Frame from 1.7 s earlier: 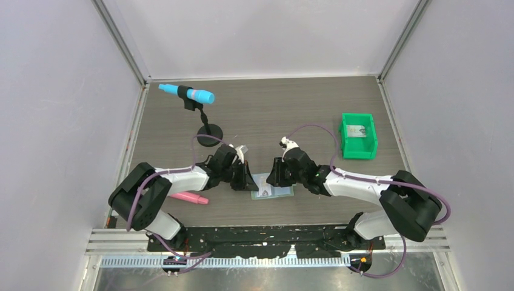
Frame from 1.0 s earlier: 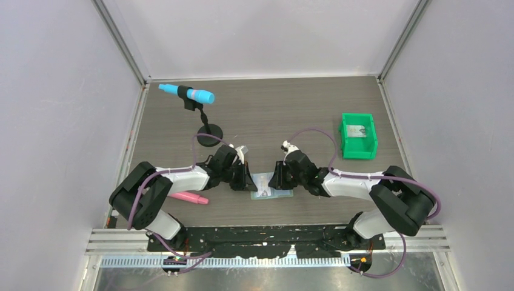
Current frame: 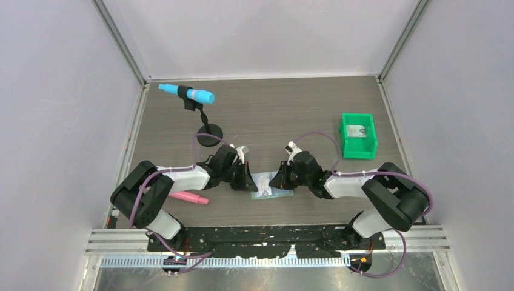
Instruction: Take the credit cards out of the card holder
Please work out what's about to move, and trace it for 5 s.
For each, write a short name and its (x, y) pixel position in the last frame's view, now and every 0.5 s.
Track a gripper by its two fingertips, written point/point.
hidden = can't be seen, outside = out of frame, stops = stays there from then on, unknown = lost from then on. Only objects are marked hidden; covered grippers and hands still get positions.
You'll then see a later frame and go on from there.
white credit card: (264, 186) (268, 185) (272, 183) (276, 184) (275, 185) (273, 189) (273, 188) (276, 177) (278, 168) (276, 162) (276, 155)
robot's left gripper: (257, 189)/(257, 189) (256, 189)/(257, 189) (255, 188)/(258, 188) (251, 185)/(260, 184) (259, 174)/(269, 177) (264, 180)/(271, 182) (268, 181)/(269, 181) (273, 177)/(273, 177) (269, 159)/(269, 159) (267, 153)/(268, 153) (264, 152)/(264, 152)
robot's right gripper: (270, 184)/(270, 184) (272, 183)/(272, 183) (278, 181)/(278, 181) (283, 181)/(284, 181) (280, 181)/(280, 181) (277, 185)/(277, 185) (278, 186)/(278, 186) (278, 171)/(284, 170) (284, 166)/(289, 167) (283, 162)/(285, 163) (285, 162)/(285, 162)

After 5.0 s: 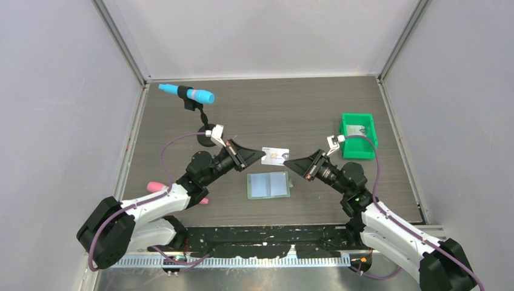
white credit card: (275, 156) (299, 146) (324, 136) (345, 129) (350, 129) (355, 129) (355, 129) (355, 130) (356, 132) hidden hidden
robot's left gripper: (264, 152)/(264, 152) (258, 156)/(264, 152) (243, 163)/(258, 162) (228, 166)/(246, 174) (226, 167)/(244, 176) (226, 166)/(244, 173) (227, 166)/(245, 173) (227, 167)/(246, 173) (230, 170)/(248, 176) (227, 176)/(247, 180) (207, 167)/(231, 171)
robot's right gripper: (285, 162)/(285, 162) (292, 147)/(292, 147) (325, 130)/(325, 130) (357, 131)/(357, 131) (365, 131)/(365, 131) (358, 131)/(358, 131) (357, 128)/(357, 128) (358, 129)/(361, 130) (362, 121)/(366, 123) (339, 116)/(345, 118) (293, 151)/(307, 151)

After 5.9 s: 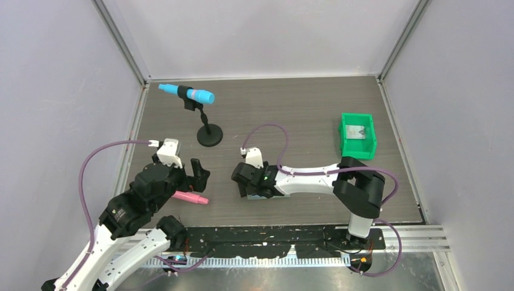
blue-green card holder: (268, 185) (268, 185) (269, 186) (272, 186) (274, 186) (272, 186) (271, 187) (273, 188) (277, 188) (283, 188) (288, 187)
robot's left gripper: (185, 167)/(210, 171) (185, 168)/(210, 171) (186, 168)/(211, 172) (186, 168)/(211, 172) (198, 173)/(221, 177) (224, 185)/(240, 187) (248, 180)/(252, 180) (261, 181)/(263, 180) (276, 183)/(279, 183) (288, 183)/(291, 183) (293, 185)/(298, 185)
robot's right gripper: (245, 188)/(262, 183) (249, 188)/(265, 183) (252, 189)/(269, 184) (257, 187)/(266, 185) (263, 186)/(268, 185) (265, 184)/(268, 184) (263, 185)/(265, 185) (264, 184)/(269, 184) (280, 178)/(292, 178) (289, 180)/(301, 180) (295, 180)/(304, 180)

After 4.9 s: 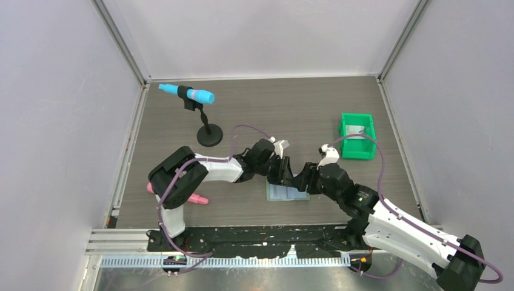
robot's left gripper: (293, 185)/(298, 186) (264, 166)/(271, 165) (238, 170)/(249, 169) (236, 174)/(247, 173) (236, 176)/(247, 175) (246, 179)/(255, 178) (258, 181)/(262, 180) (265, 181)/(269, 180) (272, 185)/(275, 184) (276, 183)/(280, 183) (272, 180)/(277, 179)
robot's right gripper: (293, 180)/(304, 180) (287, 185)/(299, 185) (269, 185)/(286, 182) (271, 189)/(288, 186) (269, 188)/(283, 186) (268, 187)/(280, 186) (268, 187)/(279, 187) (268, 186)/(278, 186) (273, 182)/(286, 182) (281, 178)/(294, 178) (284, 182)/(291, 181)

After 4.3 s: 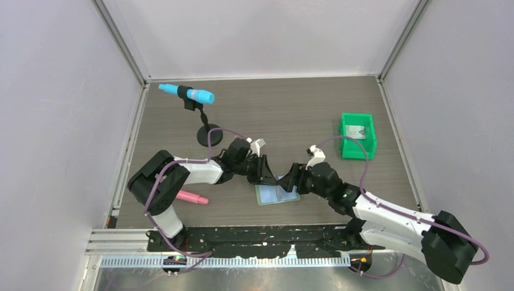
white credit card: (284, 189) (284, 189) (284, 189) (283, 189) (283, 189) (283, 188) (282, 188) (279, 188) (273, 183) stops
robot's left gripper: (274, 184)/(278, 183) (275, 183)/(279, 183) (270, 181)/(276, 180) (272, 185)/(279, 183) (275, 187)/(280, 186) (277, 187)/(278, 187) (278, 186)/(278, 186) (274, 186)/(274, 186) (267, 183)/(267, 183) (266, 177)/(266, 177) (266, 178)/(266, 178)
robot's right gripper: (279, 181)/(292, 181) (285, 179)/(295, 179) (282, 183)/(288, 183) (284, 186)/(289, 186) (284, 186)/(288, 186) (284, 186)/(288, 186) (284, 185)/(288, 186) (286, 185)/(290, 185) (287, 185)/(291, 185) (275, 178)/(285, 178) (275, 178)/(277, 178)

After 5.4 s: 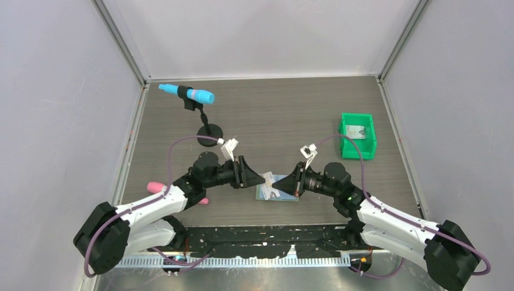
white credit card: (269, 186) (267, 196) (267, 191) (267, 181) (269, 169) (283, 156) (302, 145) (322, 133) (349, 130) (363, 129) (362, 129)
robot's left gripper: (259, 179)/(264, 179) (262, 183)/(265, 184) (265, 184)/(265, 184) (264, 166)/(264, 166) (261, 157)/(261, 157) (258, 156)/(259, 155) (249, 161)/(260, 158) (237, 164)/(252, 166) (233, 172)/(249, 179) (232, 174)/(248, 181) (222, 168)/(241, 174)
robot's right gripper: (273, 185)/(273, 185) (271, 193)/(271, 193) (269, 191)/(274, 187) (278, 175)/(284, 175) (278, 173)/(282, 174) (276, 169)/(277, 169) (298, 143)/(298, 143) (327, 136)/(327, 136) (355, 132)/(355, 132) (370, 130)/(370, 130) (362, 132)/(363, 132)

